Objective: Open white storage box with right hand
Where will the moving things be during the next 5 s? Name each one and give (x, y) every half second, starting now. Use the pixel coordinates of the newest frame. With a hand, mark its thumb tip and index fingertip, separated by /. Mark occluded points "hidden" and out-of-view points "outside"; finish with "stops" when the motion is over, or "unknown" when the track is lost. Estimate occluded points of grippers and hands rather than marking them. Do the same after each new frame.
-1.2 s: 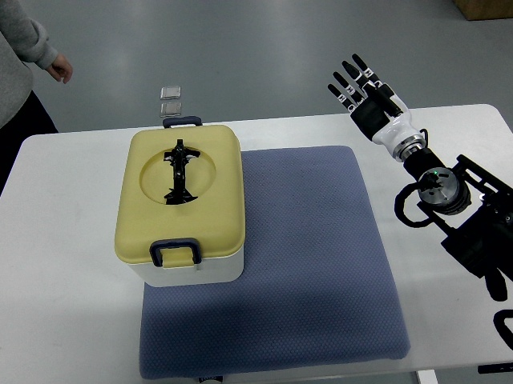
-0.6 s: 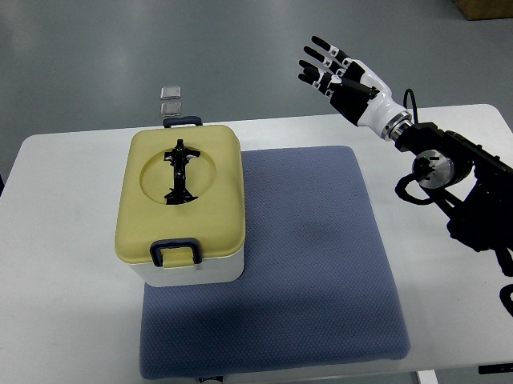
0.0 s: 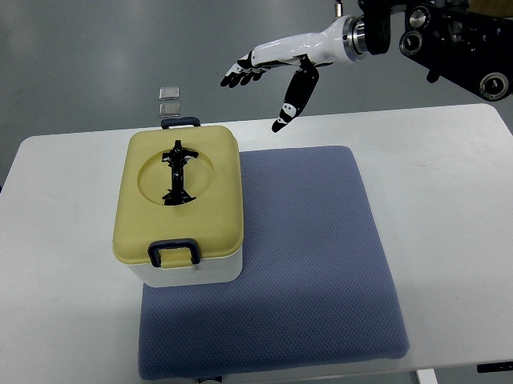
yellow lid with black handle: (180, 191) (180, 191) (180, 191) (180, 191) (179, 190) (174, 182) (191, 156) (312, 145) (334, 181) (325, 209) (319, 218)
black and white robot hand: (274, 130)/(222, 85) (231, 156)/(166, 121) (205, 175)/(137, 145) (198, 175)/(135, 146) (185, 168)/(143, 152) (175, 145)/(156, 147) (197, 110)/(176, 113) (316, 102)/(299, 108) (339, 146)/(322, 151) (311, 182)/(296, 186) (301, 195)/(262, 177)

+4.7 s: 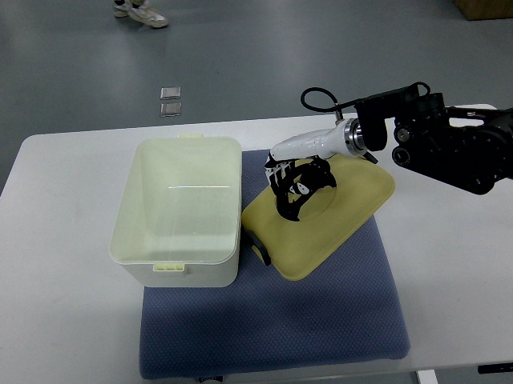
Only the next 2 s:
yellow lid with black handle: (319, 214) (319, 221) (315, 228) stops
black and white robot hand: (293, 190)/(278, 193) (306, 199)/(251, 167) (326, 191)/(277, 152) (295, 104)/(273, 44) (359, 70)/(335, 31)

